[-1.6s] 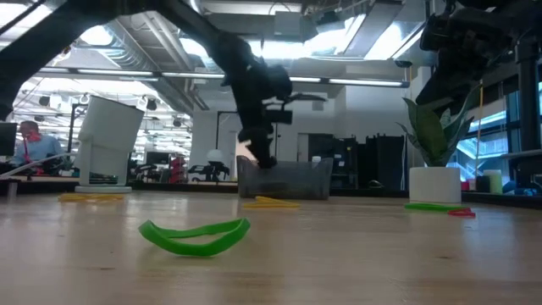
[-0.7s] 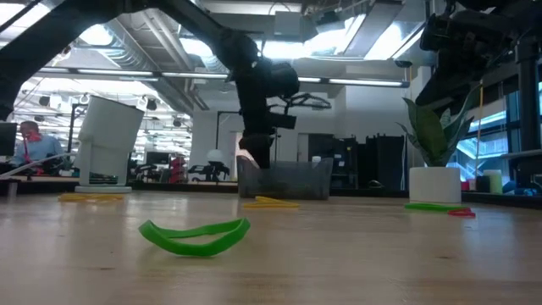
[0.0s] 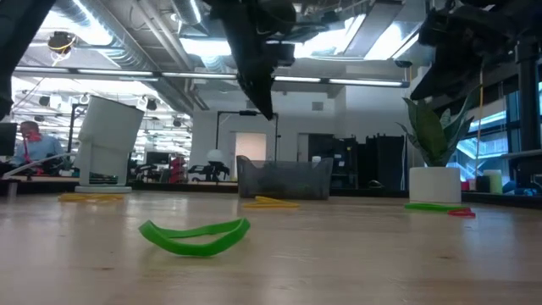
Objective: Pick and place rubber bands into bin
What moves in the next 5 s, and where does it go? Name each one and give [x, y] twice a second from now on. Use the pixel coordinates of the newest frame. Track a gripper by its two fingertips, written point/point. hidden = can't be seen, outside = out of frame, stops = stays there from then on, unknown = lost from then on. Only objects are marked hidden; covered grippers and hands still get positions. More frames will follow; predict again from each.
green rubber band: [434, 207] [434, 207] [434, 207] [434, 207] [432, 203] [417, 186] [361, 113] [323, 106] [311, 137] [298, 168] [295, 189]
robot's left gripper: [271, 119]/[271, 119] [228, 128]/[228, 128] [174, 108]/[174, 108] [141, 95]/[141, 95] [129, 102]/[129, 102] [132, 102]/[132, 102] [132, 102]/[132, 102] [142, 93]/[142, 93] [142, 55]/[142, 54] [125, 58]/[125, 58] [123, 61]/[123, 61]
robot's right gripper: [411, 99]/[411, 100] [380, 108]/[380, 108] [401, 153]/[402, 154] [410, 193]/[413, 192] [422, 219]/[418, 217] [404, 179]/[404, 179] [350, 97]/[350, 97] [286, 98]/[286, 98] [283, 161]/[283, 161] [288, 178]/[289, 177] [287, 163]/[293, 165]

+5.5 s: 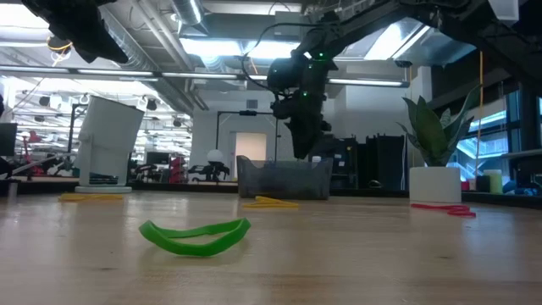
yellow rubber band: [91, 197] [91, 197] [91, 197] [91, 197] [91, 197] [102, 189] [113, 180] [124, 171] [173, 155] [223, 138] [266, 136]
robot's left gripper: [126, 62]/[126, 62] [130, 68]/[130, 68] [133, 87]/[132, 86] [130, 112]/[131, 107] [107, 158]/[108, 157] [91, 197]/[91, 202] [88, 202]/[87, 203] [130, 165]/[130, 165] [186, 84]/[186, 84] [228, 76]/[228, 76] [273, 122]/[273, 122]
robot's right gripper: [295, 158]/[300, 159] [290, 134]/[294, 137] [321, 64]/[321, 65] [399, 99]/[399, 100] [418, 105]/[418, 105] [418, 104]/[418, 105] [418, 104]/[417, 105] [417, 103]/[417, 105] [409, 95]/[408, 96] [409, 96]/[409, 97] [400, 104]/[400, 105]

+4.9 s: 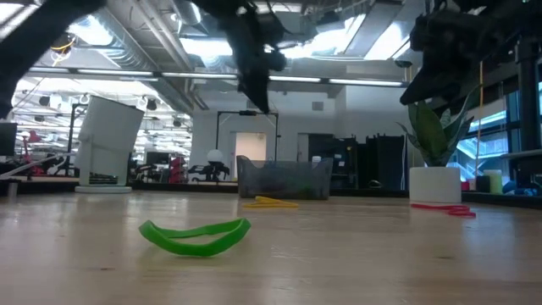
yellow rubber band: [263, 125] [279, 178] [278, 187] stops
robot's left gripper: [266, 111]/[266, 111] [280, 166]/[280, 166] [279, 186]/[280, 186] [278, 169]/[280, 169] [271, 140]/[275, 138] [293, 113]/[293, 113] [274, 127]/[274, 127] [189, 116]/[189, 116] [148, 72]/[148, 72] [140, 60]/[140, 60] [137, 58]/[137, 58]
robot's right gripper: [401, 103]/[401, 104] [398, 105]/[399, 106] [398, 105]/[399, 106] [398, 105]/[399, 106] [398, 105]/[398, 106] [400, 107]/[401, 108] [401, 108]/[401, 109] [394, 84]/[394, 84] [441, 107]/[442, 108] outside outside

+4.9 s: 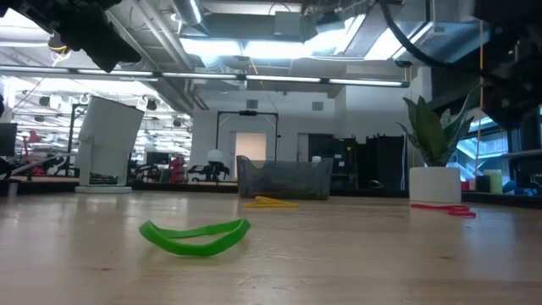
red rubber band: hidden hidden hidden hidden [367, 99] [324, 121] [282, 142] [290, 184] stops
robot's left gripper: [139, 59]/[138, 59] [137, 58]/[137, 58] [137, 58]/[137, 58] [135, 56]/[135, 56] [135, 56]/[135, 56] [140, 57]/[140, 57] [142, 59]/[142, 59] [141, 60]/[141, 60] [141, 60]/[141, 60] [139, 58]/[139, 58] [124, 48]/[124, 48]
robot's right gripper: outside outside outside outside [365, 94]/[365, 94] [286, 86]/[286, 86] [286, 140]/[286, 140] [295, 187]/[295, 187] [289, 171]/[293, 172] [293, 158]/[299, 158] [290, 142]/[293, 144]

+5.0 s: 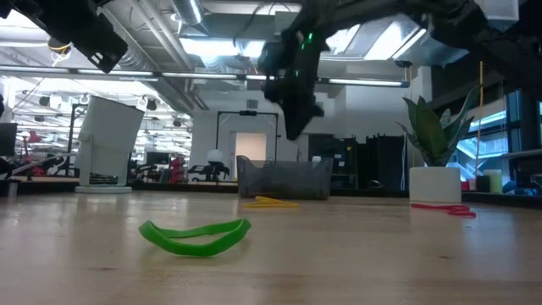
green rubber band: [195, 237] [195, 237] [195, 237] [195, 237] [195, 237] [198, 236] [194, 213] [205, 134] [238, 86] [249, 125] [260, 159]
robot's left gripper: [124, 48]/[124, 48] [132, 62]/[132, 62] [197, 61]/[197, 61] [249, 93]/[250, 92] [239, 155]/[235, 149] [233, 206]/[220, 207] [231, 237]/[229, 238] [216, 102]/[216, 102] [249, 82]/[249, 82] [255, 117]/[255, 117] [267, 160]/[267, 160]
robot's right gripper: [290, 142]/[293, 144] [312, 98]/[312, 98] [410, 81]/[410, 81] [455, 104]/[455, 104] [455, 102]/[454, 103] [449, 96]/[448, 97] [447, 94]/[446, 95] [431, 89]/[430, 90] [403, 100]/[403, 100] [371, 114]/[371, 115] [358, 116]/[359, 117]

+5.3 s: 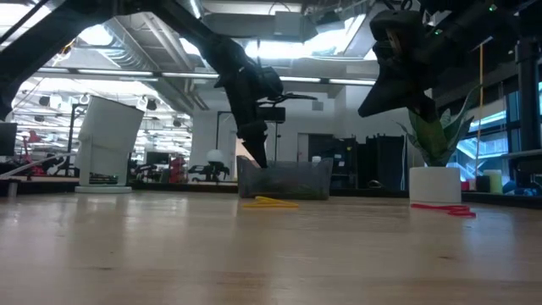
red rubber band: [445, 209] [445, 209] [445, 209] [445, 209] [445, 209] [446, 209] [447, 209] [431, 161] [342, 106] [294, 132] [290, 166]
robot's left gripper: [265, 168]/[265, 168] [264, 168]/[264, 169] [267, 147]/[268, 147] [268, 120]/[271, 115] [252, 79]/[256, 74] [222, 83]/[228, 77] [219, 71]/[224, 66] [220, 74]/[223, 72] [222, 93]/[224, 93] [182, 122]/[183, 122] [163, 105]/[163, 104]
robot's right gripper: [357, 116]/[358, 116] [356, 118]/[357, 118] [363, 130]/[364, 131] [416, 151]/[416, 151] [419, 152]/[425, 154] [456, 204]/[462, 201] [463, 221]/[466, 220] [437, 162]/[437, 162] [338, 86]/[338, 86] [285, 130]/[285, 130] [291, 168]/[291, 168]

